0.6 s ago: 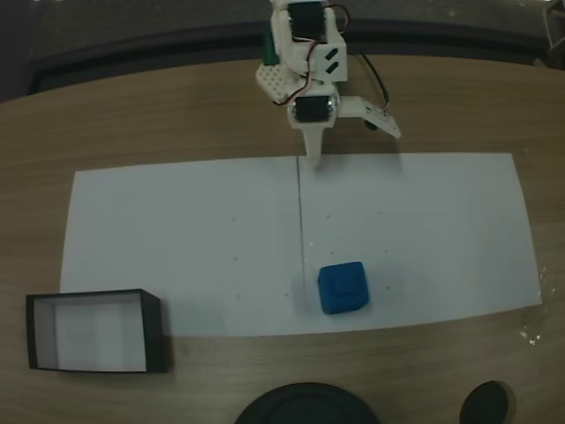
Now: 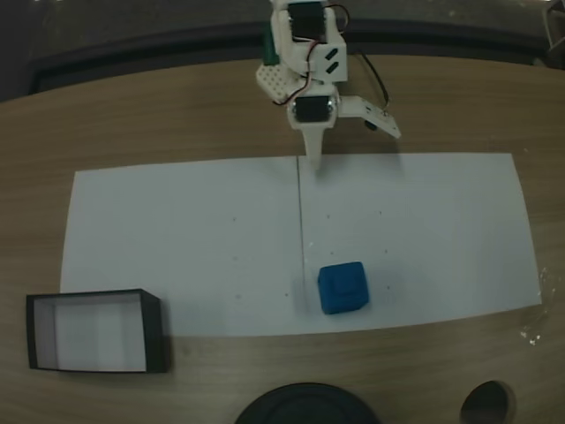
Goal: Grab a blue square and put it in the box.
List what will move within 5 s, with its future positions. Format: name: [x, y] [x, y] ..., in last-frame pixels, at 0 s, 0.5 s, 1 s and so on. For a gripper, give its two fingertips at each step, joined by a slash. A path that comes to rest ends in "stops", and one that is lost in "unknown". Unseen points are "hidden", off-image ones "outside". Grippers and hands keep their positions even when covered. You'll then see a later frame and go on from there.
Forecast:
blue cube: [343, 288] [343, 288] [343, 288] [343, 288] [343, 288] [343, 288] [343, 288] [327, 291] [290, 300] [222, 300] [108, 288]
white robot gripper: [315, 170]/[313, 160] [315, 169]/[313, 160] [315, 169]/[313, 160] [320, 170]/[316, 159] [348, 177]/[333, 155] [376, 185]/[350, 150] [374, 258]/[353, 216] [349, 307]/[337, 262] [289, 318]/[291, 276] [204, 317]/[224, 280] [82, 298]/[125, 270]

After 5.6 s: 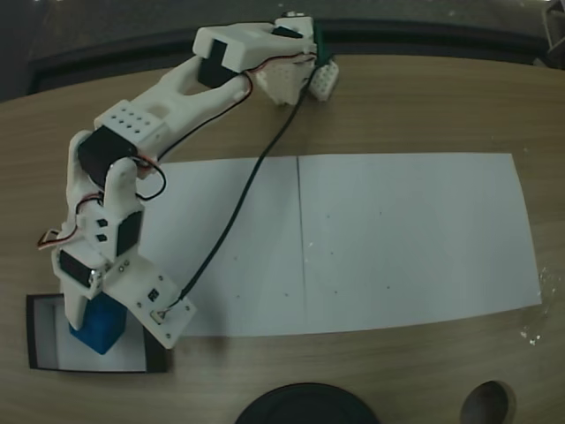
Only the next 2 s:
blue cube: [98, 322] [112, 326] stops
white robot gripper: [76, 329]/[117, 299] [71, 338]/[124, 295] [133, 289]/[162, 258] outside [305, 81]/[305, 73]

